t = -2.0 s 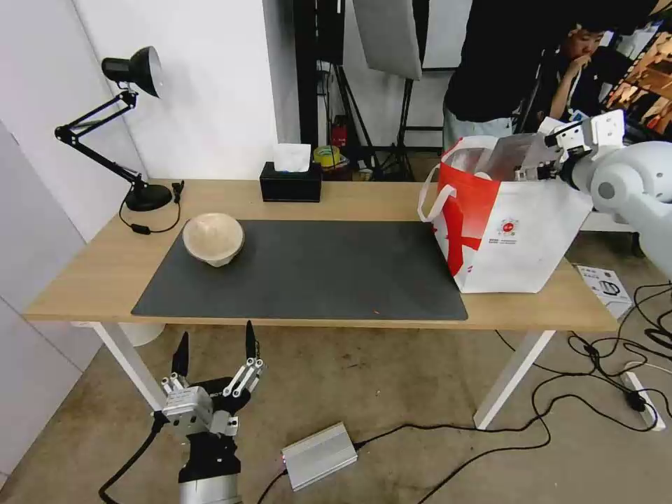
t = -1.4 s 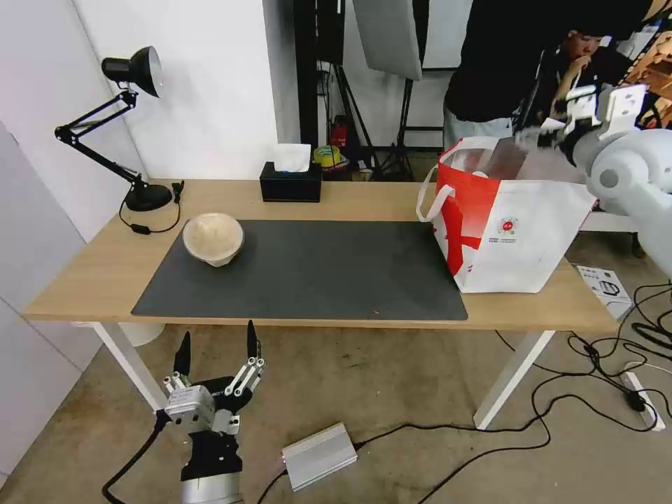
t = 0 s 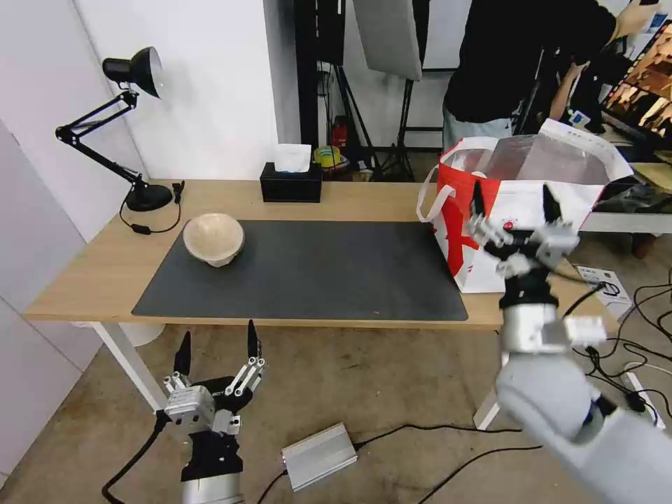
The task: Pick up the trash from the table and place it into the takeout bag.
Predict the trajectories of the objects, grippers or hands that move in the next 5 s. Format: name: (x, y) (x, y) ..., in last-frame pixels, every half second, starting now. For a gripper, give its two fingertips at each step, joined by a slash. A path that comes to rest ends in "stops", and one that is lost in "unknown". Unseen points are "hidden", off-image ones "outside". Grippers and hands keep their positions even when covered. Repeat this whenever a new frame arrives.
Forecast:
robot's left gripper: (186, 337)/(251, 324) (184, 336)/(250, 323) (183, 336)/(248, 323) (183, 337)/(248, 322) (182, 336)/(247, 321) (154, 327)/(210, 301) (162, 300)/(197, 268) (178, 267)/(197, 228) (192, 251)/(207, 213) (193, 266)/(210, 229) (194, 270)/(212, 235)
robot's right gripper: (542, 193)/(476, 190) (507, 278)/(445, 279) (485, 326)/(426, 329) (484, 336)/(425, 339) stops

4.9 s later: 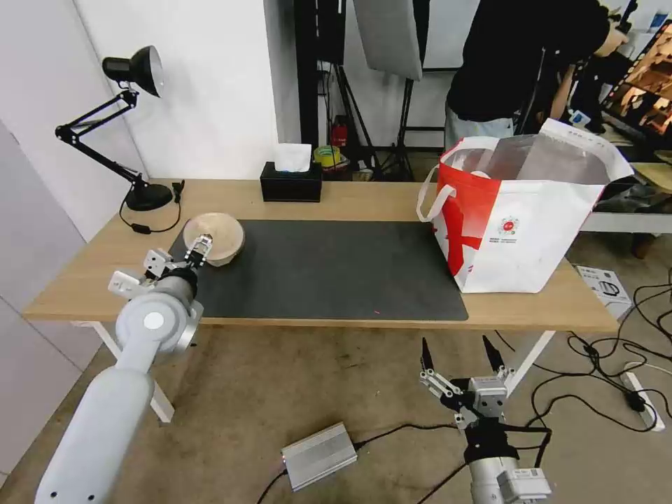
beige paper bowl: (213, 239) (213, 239) (213, 239) (215, 238) (219, 236) (227, 232) (245, 213) (264, 193) (289, 172) (341, 144) (393, 116)
robot's left gripper: (191, 270)/(209, 234) (209, 269)/(226, 236) (208, 265)/(226, 232) (215, 263)/(232, 231) (220, 260)/(234, 234) (222, 251)/(226, 243) (223, 248)/(223, 248) (229, 235)/(229, 235) (266, 196)/(266, 196) (317, 159)/(317, 158) (371, 137)/(371, 137)

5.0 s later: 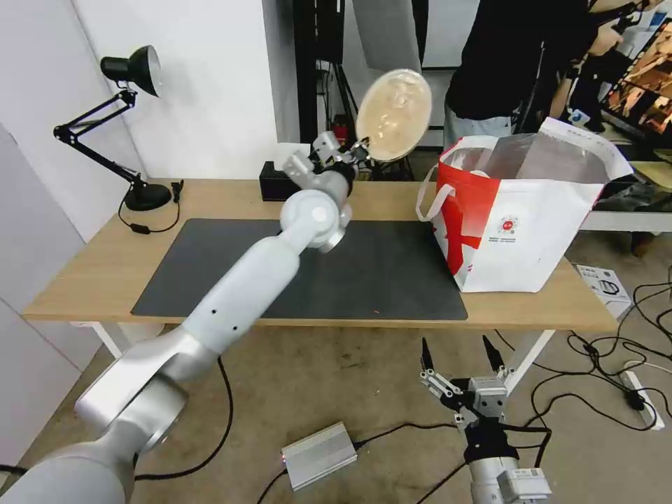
beige paper bowl: (393, 116) (422, 124) (452, 133) (482, 142) (485, 146) (496, 147) (478, 158) (475, 162) stops
robot's left gripper: (371, 137)/(371, 137) (416, 116)/(416, 116) (451, 123)/(451, 123) (448, 146)/(448, 146) (448, 149)/(449, 149) (466, 140)/(476, 145) (469, 129)/(502, 147) (457, 107)/(500, 132) (375, 60)/(424, 81) (329, 110)/(380, 124) (277, 184)/(328, 190)

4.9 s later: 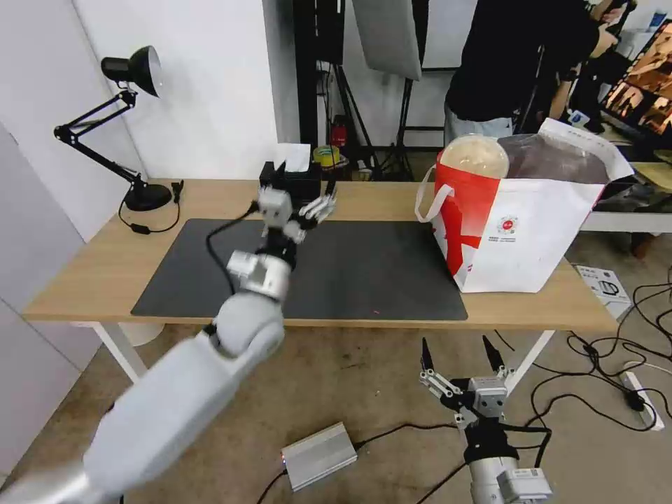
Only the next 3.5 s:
robot's left gripper: (289, 156)/(341, 164) (239, 218)/(292, 220) (208, 284)/(266, 283) (192, 327)/(252, 320) (205, 344)/(262, 337) stops

